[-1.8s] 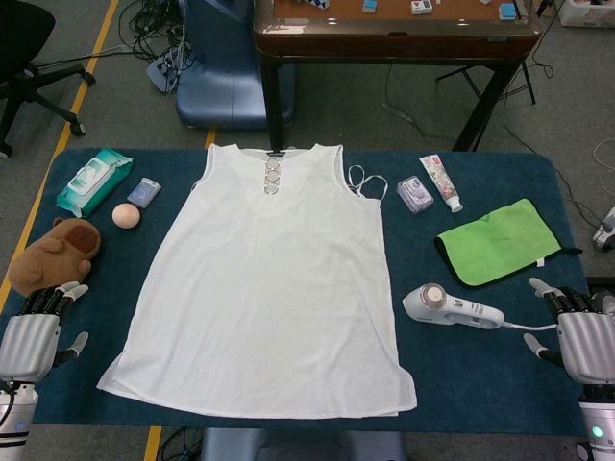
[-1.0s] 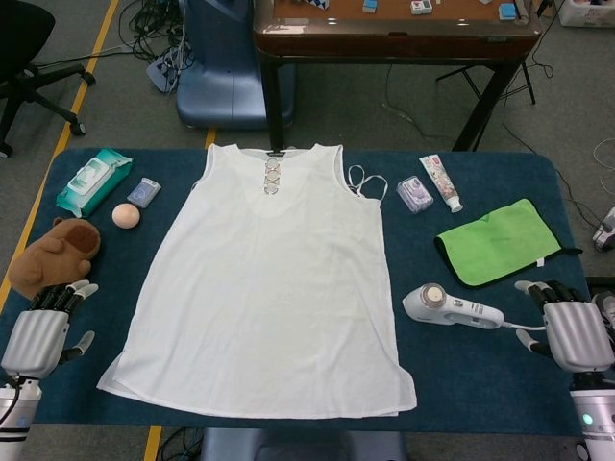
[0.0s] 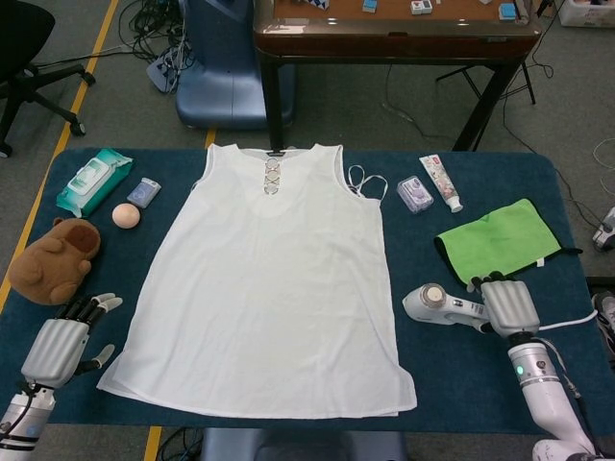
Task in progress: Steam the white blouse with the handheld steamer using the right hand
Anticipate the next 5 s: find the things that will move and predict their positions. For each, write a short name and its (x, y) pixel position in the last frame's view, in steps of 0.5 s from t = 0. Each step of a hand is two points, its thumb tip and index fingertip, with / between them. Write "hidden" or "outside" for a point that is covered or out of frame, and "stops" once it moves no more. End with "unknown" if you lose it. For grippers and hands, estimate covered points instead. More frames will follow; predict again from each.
white handheld steamer: (451, 308) (451, 308) (451, 308) (451, 308) (450, 308) (446, 304) (426, 290) (388, 278) (335, 286) (317, 300) (302, 315)
left robot hand: (112, 347)/(121, 301) (109, 347)/(117, 301) (106, 348)/(113, 302) (104, 349)/(111, 303) (103, 348)/(109, 305) (109, 344)/(119, 306) (131, 352)/(148, 318) (151, 371)/(178, 338) (152, 391)/(184, 351) stops
right robot hand: (475, 324)/(470, 288) (469, 323)/(465, 291) (463, 322)/(460, 294) (459, 321)/(455, 293) (458, 320)/(453, 295) (455, 315)/(450, 292) (437, 301)/(430, 278) (401, 288)/(392, 263) (344, 292)/(337, 270) (323, 305)/(315, 284) (310, 318)/(300, 298)

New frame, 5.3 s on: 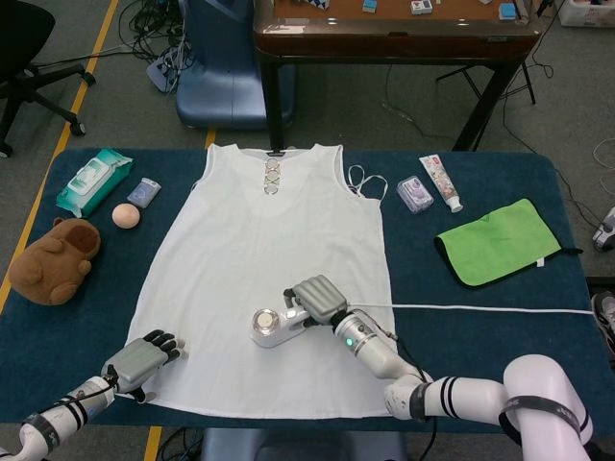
white handheld steamer: (291, 322) (286, 326) (302, 318) (286, 336) (284, 328) (288, 311) (291, 324) (303, 340) (328, 333) (385, 296) (458, 303)
left robot hand: (155, 394)/(186, 353) (155, 394)/(187, 354) (157, 395)/(188, 355) (157, 395)/(188, 355) (157, 395)/(188, 356) (157, 396)/(189, 356) (158, 396)/(189, 357) (158, 397)/(190, 357) (158, 393)/(190, 354) (154, 377)/(183, 333) (113, 343)/(125, 293)
right robot hand: (301, 325)/(289, 304) (295, 329)/(284, 309) (311, 320)/(300, 301) (297, 337)/(284, 318) (293, 330)/(281, 310) (297, 313)/(285, 294) (301, 326)/(288, 307) (315, 341)/(299, 324) (341, 336)/(326, 317) (400, 304)/(389, 280) (469, 315)/(462, 290)

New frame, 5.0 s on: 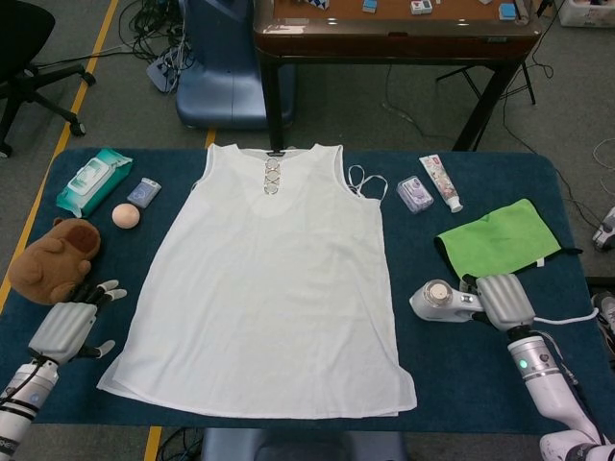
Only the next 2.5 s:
white handheld steamer: (458, 303) (462, 314) (463, 323) stops
left robot hand: (113, 343)/(125, 293) (99, 345)/(104, 294) (100, 346)/(105, 296) (98, 341)/(101, 290) (103, 335)/(103, 284) (112, 335)/(112, 285)
right robot hand: (469, 315)/(462, 290) (472, 326)/(465, 299) (477, 337)/(464, 285) (486, 338)/(484, 279) (525, 336)/(536, 279) (554, 345)/(568, 291)

